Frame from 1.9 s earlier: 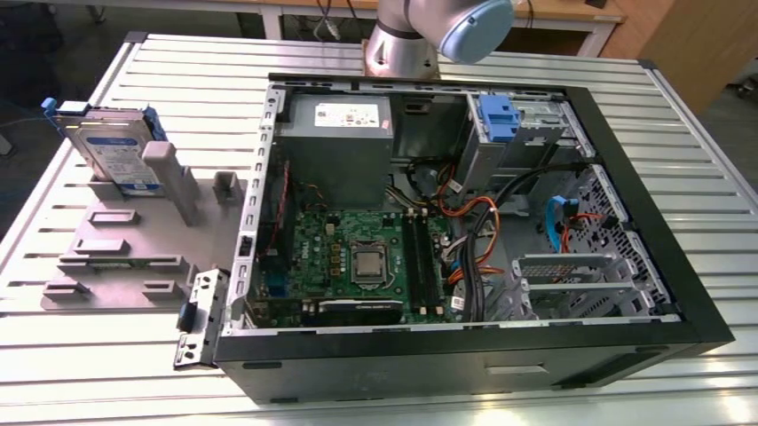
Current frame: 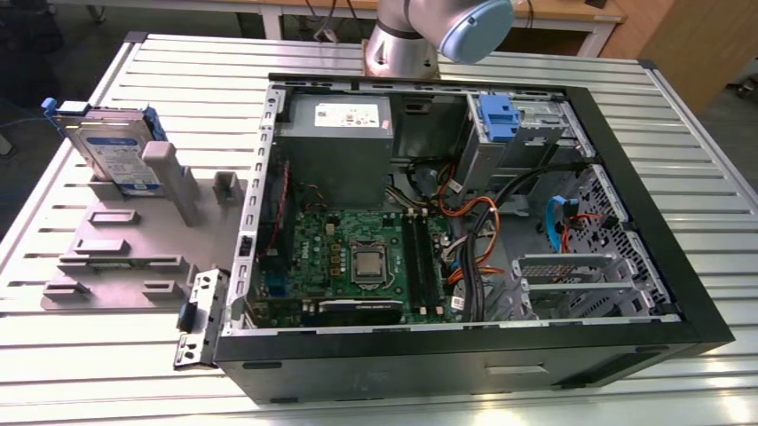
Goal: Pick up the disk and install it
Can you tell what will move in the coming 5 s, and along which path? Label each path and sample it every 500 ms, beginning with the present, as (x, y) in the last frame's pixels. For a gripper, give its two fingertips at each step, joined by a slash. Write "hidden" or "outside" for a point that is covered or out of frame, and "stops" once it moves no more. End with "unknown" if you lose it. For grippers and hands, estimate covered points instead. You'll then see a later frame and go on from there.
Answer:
black two-finger gripper: outside outside (26, 43)/(56, 17) (35, 49)/(61, 26) (44, 55)/(67, 35) (54, 61)/(71, 45) (64, 64)/(75, 58) (68, 67)/(77, 62) (71, 69)/(78, 64) stops

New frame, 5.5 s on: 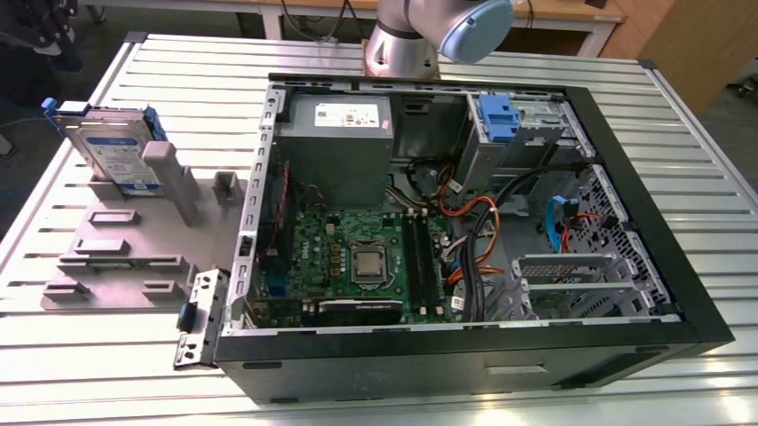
black two-finger gripper: (73, 72)/(80, 67) (69, 76)/(83, 63) (65, 79)/(85, 59) (61, 83)/(88, 55) (57, 86)/(90, 51) (59, 88)/(91, 53) (61, 90)/(92, 55) (62, 92)/(94, 56) (65, 94)/(95, 59) (69, 99)/(98, 64) (74, 105)/(101, 70)

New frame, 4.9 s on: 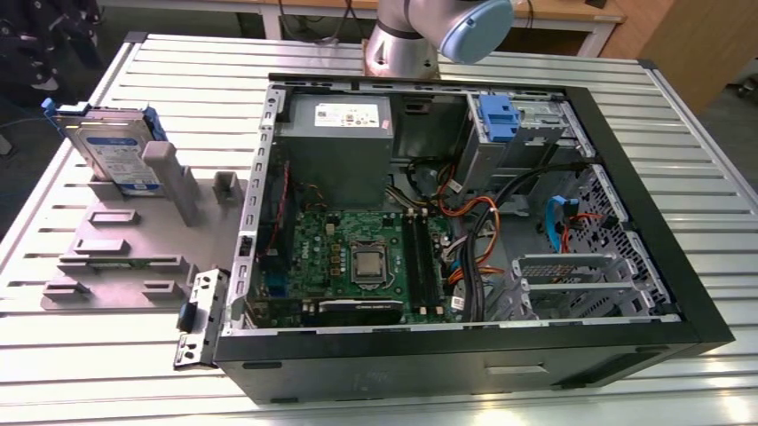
black two-finger gripper: (73, 104)/(101, 69) (78, 109)/(104, 74) (82, 113)/(108, 78) (84, 116)/(110, 82) (86, 119)/(112, 84) (88, 121)/(113, 87) (90, 124)/(115, 90) (94, 130)/(117, 96) (96, 134)/(119, 100) (98, 137)/(122, 104) (100, 141)/(124, 109)

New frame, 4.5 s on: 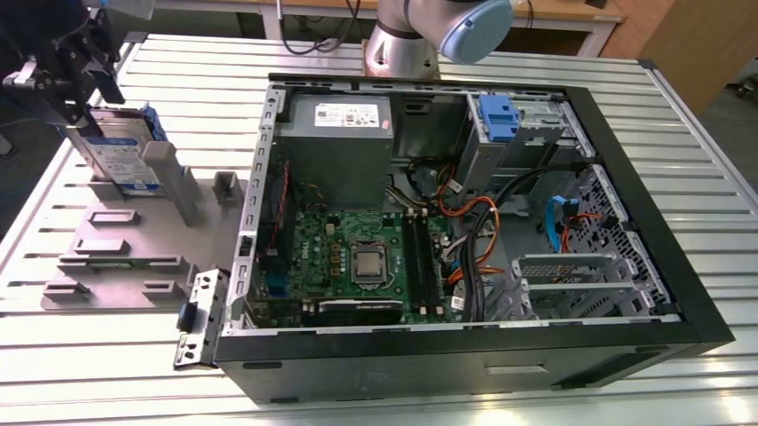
black two-finger gripper: (98, 137)/(122, 104) (100, 141)/(124, 109) (101, 144)/(125, 112) (102, 144)/(126, 114) (104, 144)/(123, 118) (106, 143)/(120, 123) (107, 141)/(118, 127) stops

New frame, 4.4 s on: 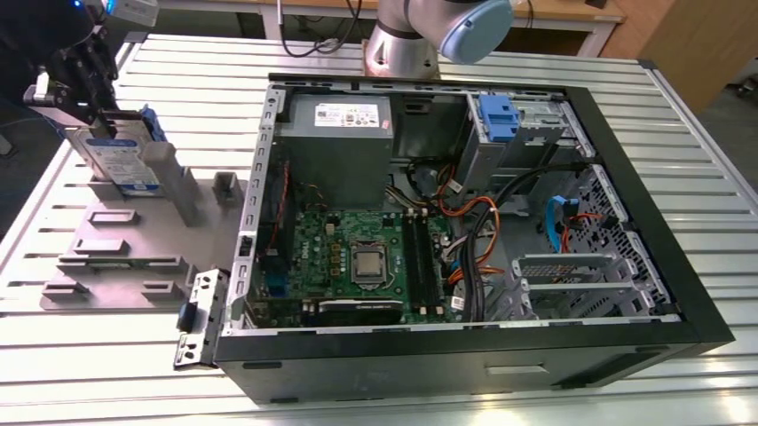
hard drive in blue caddy: (118, 151) (117, 149) (116, 147) (115, 145) (113, 141) (110, 136) (107, 131) (104, 127) stops
black two-finger gripper: (109, 140)/(115, 131) (108, 137)/(114, 129) (106, 134)/(112, 126) (105, 131)/(111, 123) (102, 127)/(108, 118) (98, 121)/(103, 112) (94, 115)/(100, 106) (91, 111)/(97, 103) stops

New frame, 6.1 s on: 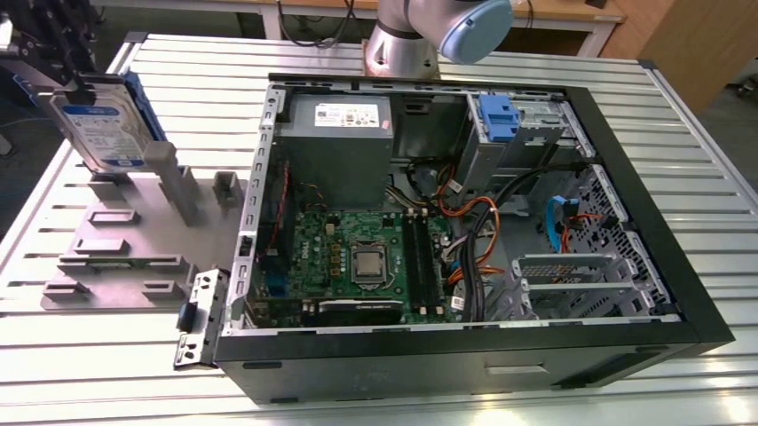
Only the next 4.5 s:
hard drive in blue caddy: (100, 122) (99, 120) (97, 119) (95, 116) (93, 113) (91, 109) (89, 106) (87, 103) (85, 100) (83, 98)
black two-finger gripper: (85, 104)/(91, 96) (85, 103)/(90, 94) (83, 100)/(89, 92) (81, 98)/(87, 89) (78, 93)/(84, 85) (75, 89)/(81, 81) (72, 85)/(78, 76) (70, 81)/(76, 73) (68, 78)/(74, 70) (66, 75)/(72, 67)

